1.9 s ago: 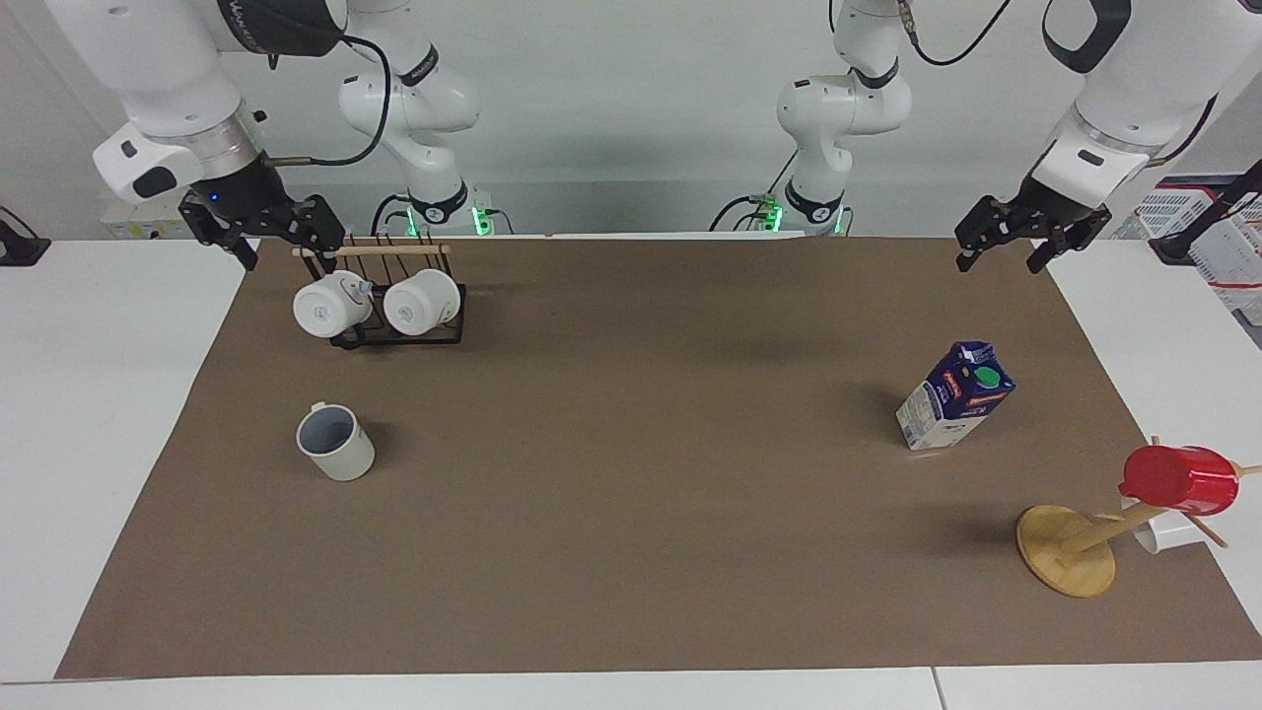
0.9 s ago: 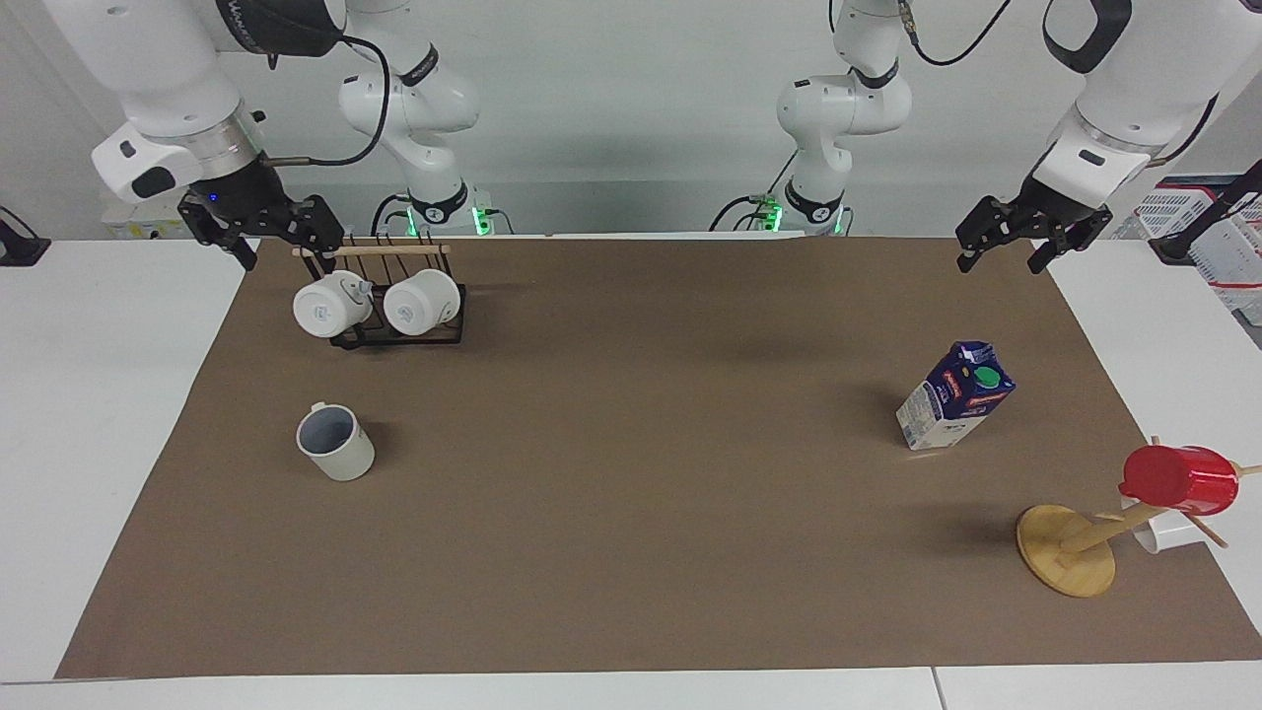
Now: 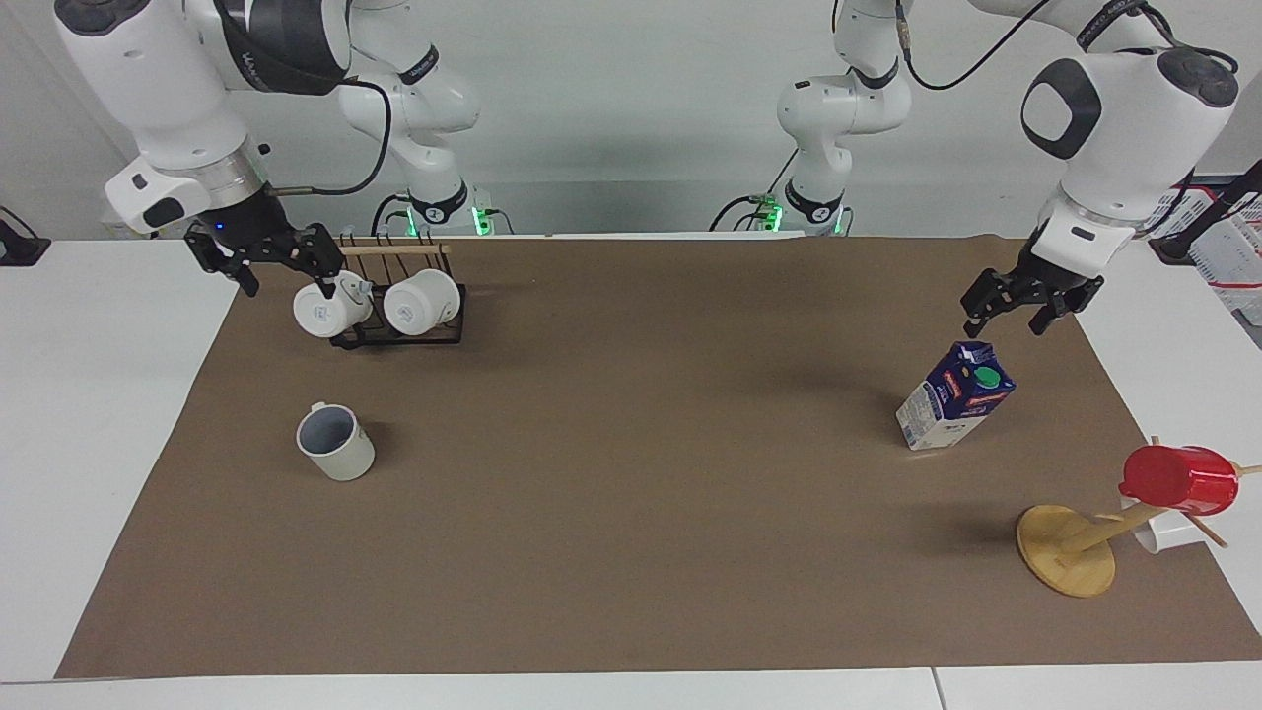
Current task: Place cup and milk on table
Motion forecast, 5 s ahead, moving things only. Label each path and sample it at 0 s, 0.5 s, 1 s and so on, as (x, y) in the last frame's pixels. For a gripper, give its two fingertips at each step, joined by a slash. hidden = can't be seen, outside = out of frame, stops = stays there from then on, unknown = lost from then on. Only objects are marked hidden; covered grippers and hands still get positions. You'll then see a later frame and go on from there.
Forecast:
white cup with dark interior: (335, 442) (335, 442) (335, 442) (335, 442) (335, 442) (363, 435) (491, 407) (589, 391) (628, 396) (633, 405) (627, 410)
blue and white milk carton: (954, 396) (954, 396) (954, 396) (954, 396) (954, 396) (958, 396) (971, 389) (988, 372) (1000, 352) (1002, 344) (996, 340)
robot's left gripper: (974, 335)/(1035, 331) (956, 372)/(1013, 367) (947, 379)/(1003, 373) (952, 382)/(1008, 376) (954, 383)/(1006, 377) (972, 385)/(996, 382) (979, 379)/(1004, 376) (1001, 346)/(1028, 343) (1020, 320)/(1049, 317) stops
robot's right gripper: (255, 292)/(326, 294) (232, 360)/(299, 355) (259, 412)/(319, 406) (271, 435)/(328, 430) (294, 441)/(321, 438) (331, 435)/(333, 434) (454, 407)/(457, 406) (571, 387)/(573, 387) (605, 396)/(608, 396) (617, 400)/(619, 400) (602, 408)/(605, 407)

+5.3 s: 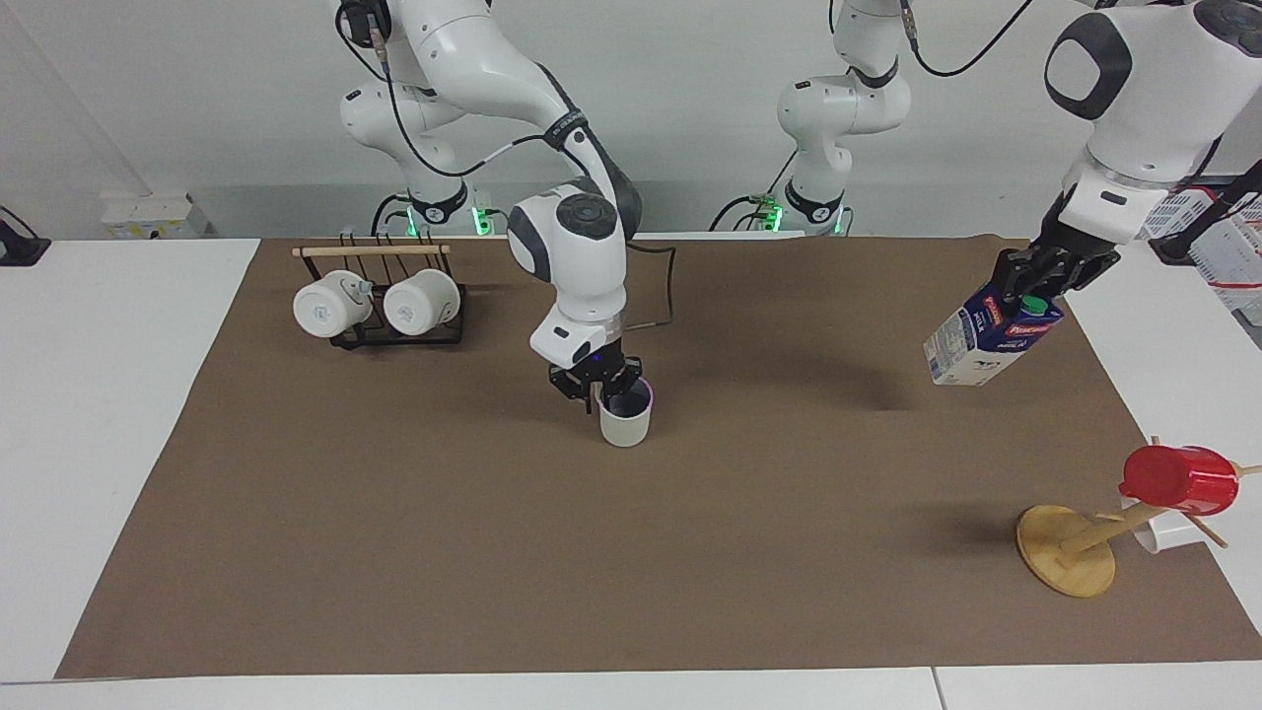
blue and white milk carton: (990, 335) (958, 342) (839, 364) (741, 383) (701, 393) (690, 396) stops
robot's left gripper: (1008, 312)/(1036, 309) (993, 314)/(1021, 312) (848, 335)/(877, 333) (732, 367)/(759, 363) (684, 376)/(710, 371) (680, 383)/(706, 378) (681, 384)/(707, 379) (672, 383)/(713, 374) (666, 369)/(725, 357) (777, 343)/(840, 331) (924, 345)/(987, 339)
robot's right gripper: (590, 411)/(603, 410) (459, 357)/(524, 362) (310, 287)/(381, 297) (244, 251)/(316, 260) (257, 256)/(329, 264) stops

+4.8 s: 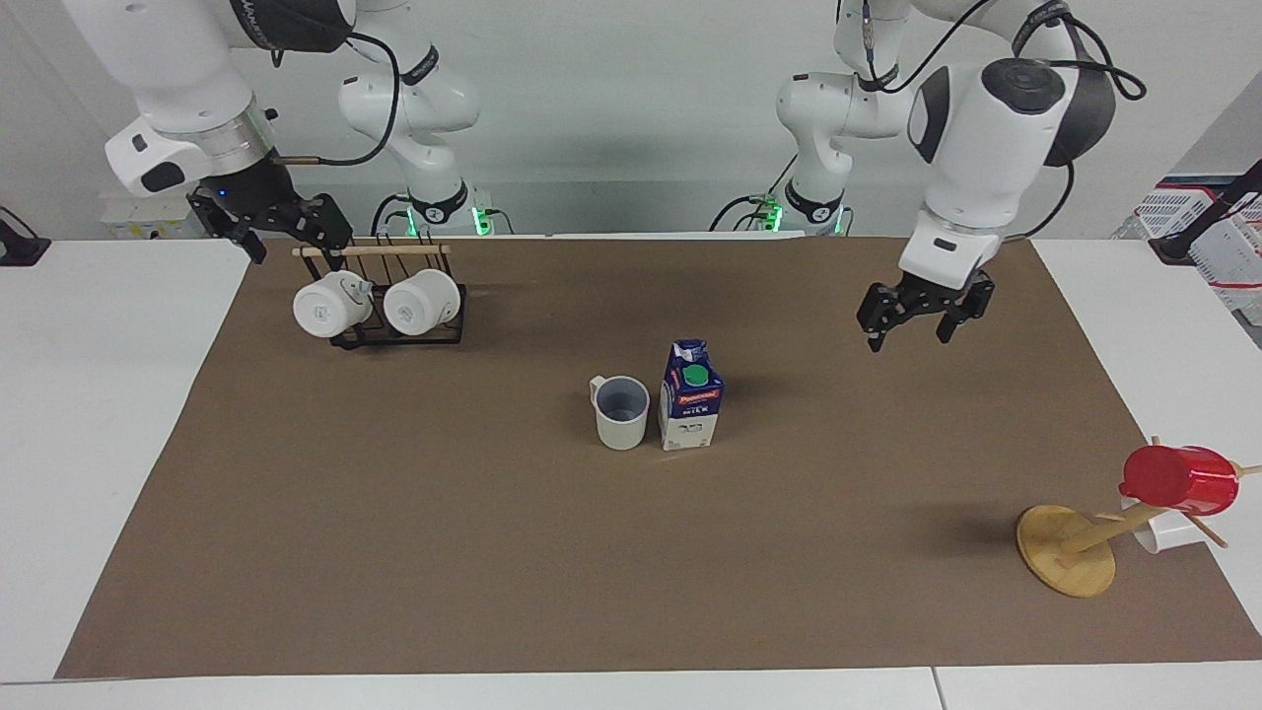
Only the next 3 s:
robot's left gripper: (880, 348)/(943, 339) (984, 320)/(1049, 317) (998, 292)/(1066, 290) (987, 288)/(1052, 284) (981, 285)/(1045, 279) stops

